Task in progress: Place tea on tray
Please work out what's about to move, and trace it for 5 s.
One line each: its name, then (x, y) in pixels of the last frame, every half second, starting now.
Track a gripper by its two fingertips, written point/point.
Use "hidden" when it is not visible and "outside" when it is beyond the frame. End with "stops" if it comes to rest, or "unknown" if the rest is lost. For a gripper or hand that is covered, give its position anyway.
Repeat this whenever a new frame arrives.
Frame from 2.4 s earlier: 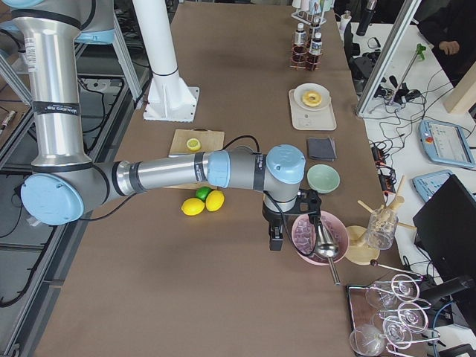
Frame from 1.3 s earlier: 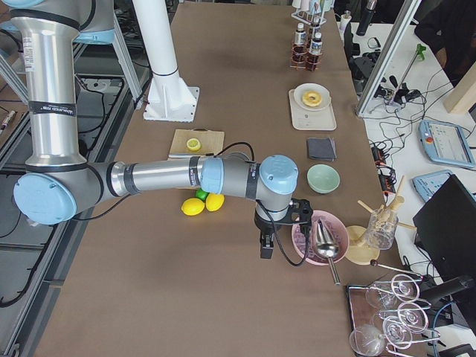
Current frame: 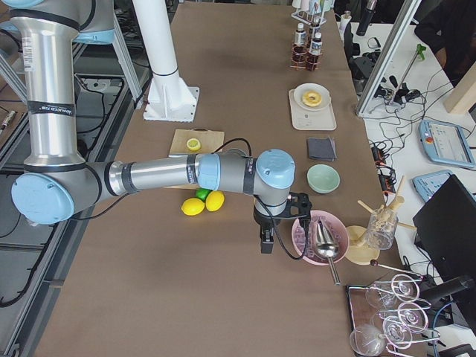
robot's left gripper: outside outside outside outside outside outside outside (283, 10)/(278, 14) (289, 15)/(287, 22) (290, 17)/(288, 25) (295, 16)/(292, 25)
robot's right gripper: (264, 222)/(265, 249) (264, 222)/(265, 249) (267, 217)/(268, 244) (265, 218)/(266, 245) (264, 219)/(264, 246) (264, 221)/(263, 248) (261, 224)/(261, 251) (257, 229)/(255, 256) (255, 231)/(253, 258) (258, 229)/(256, 256) (258, 227)/(257, 255)

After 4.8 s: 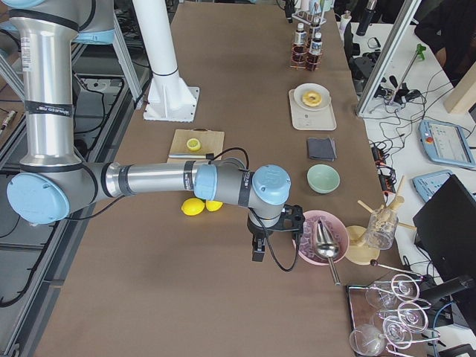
dark tea bottle with white cap: (299, 45) (299, 45) (299, 45) (299, 44) (299, 43) (299, 36) (298, 23) (296, 13) (278, 34) (260, 55) (255, 71)
robot's left gripper: (292, 15)/(290, 24) (298, 20)/(296, 28) (300, 23)/(298, 30) (301, 25)/(300, 32) (302, 28)/(301, 31) (304, 21)/(303, 24) (306, 5)/(306, 8) outside (273, 10)/(273, 13) (259, 33)/(259, 37) (257, 54)/(257, 58)
robot's right gripper: (258, 228)/(256, 255) (259, 226)/(258, 254) (260, 225)/(259, 252) (262, 223)/(262, 251) (262, 223)/(262, 251) (263, 223)/(263, 250) (263, 223)/(263, 251) (262, 223)/(261, 251) (260, 225)/(259, 252) (261, 223)/(261, 251) (263, 221)/(263, 248)

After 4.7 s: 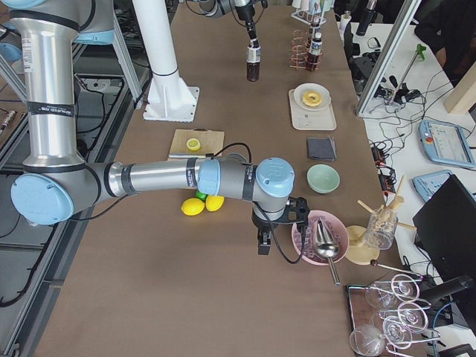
dark tea bottle with white cap: (254, 62) (255, 75) (256, 88) (255, 91) (253, 92) stops
robot's left gripper: (256, 42)/(257, 45) (258, 59)/(259, 63) (260, 72)/(261, 76) (258, 75)/(258, 79) (256, 76)/(256, 81) (255, 76)/(255, 81) (258, 66)/(257, 77) (274, 45)/(272, 55) (286, 29)/(285, 39) (286, 7)/(285, 17) outside
robot's right gripper: (262, 222)/(262, 249) (263, 221)/(263, 248) (262, 222)/(262, 250) (261, 224)/(260, 251) (260, 225)/(259, 253) (261, 225)/(259, 252) (262, 224)/(261, 251) (272, 216)/(272, 243) (284, 197)/(285, 223) (292, 158)/(293, 180) (288, 119)/(288, 137)

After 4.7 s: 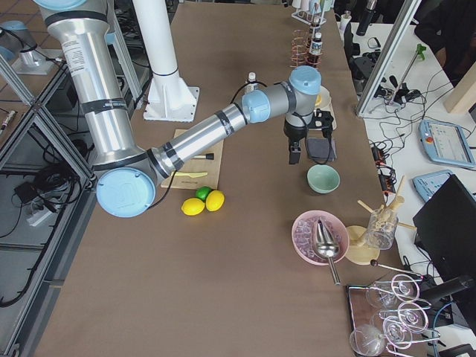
robot's left gripper: outside/(285, 8) outside outside stops
robot's right gripper: (291, 144)/(292, 164) (286, 108)/(286, 125) (275, 75)/(274, 89) (260, 66)/(261, 79) (248, 61)/(249, 73) (250, 64)/(252, 76) (251, 67)/(253, 78) (252, 71)/(254, 80) (253, 71)/(254, 81) (252, 73)/(253, 82) (251, 75)/(251, 82)

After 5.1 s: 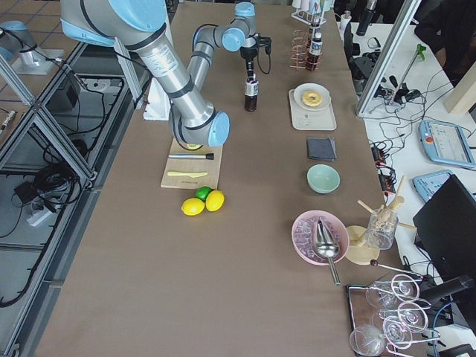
dark tea bottle with white cap: (251, 93) (260, 90) (275, 91) (295, 96) (307, 102) (316, 107) stops
robot's right gripper: (251, 76)/(251, 81) (256, 74)/(256, 79) (274, 72)/(274, 77) (302, 75)/(303, 80) (317, 86)/(318, 90) (318, 89)/(319, 94) (317, 91)/(319, 95) (316, 89)/(318, 97) (315, 82)/(319, 95) (311, 66)/(314, 79) (304, 87)/(309, 100)

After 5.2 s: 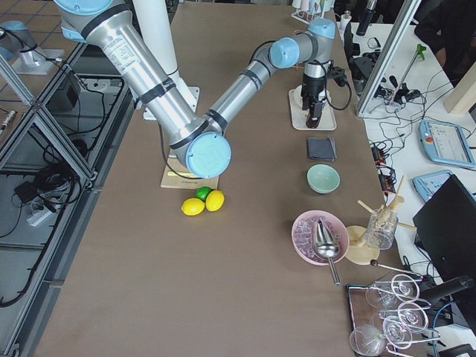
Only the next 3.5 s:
robot's right gripper: (304, 114)/(312, 127) (295, 179)/(305, 199) (285, 230)/(290, 257) (282, 241)/(284, 270) stops

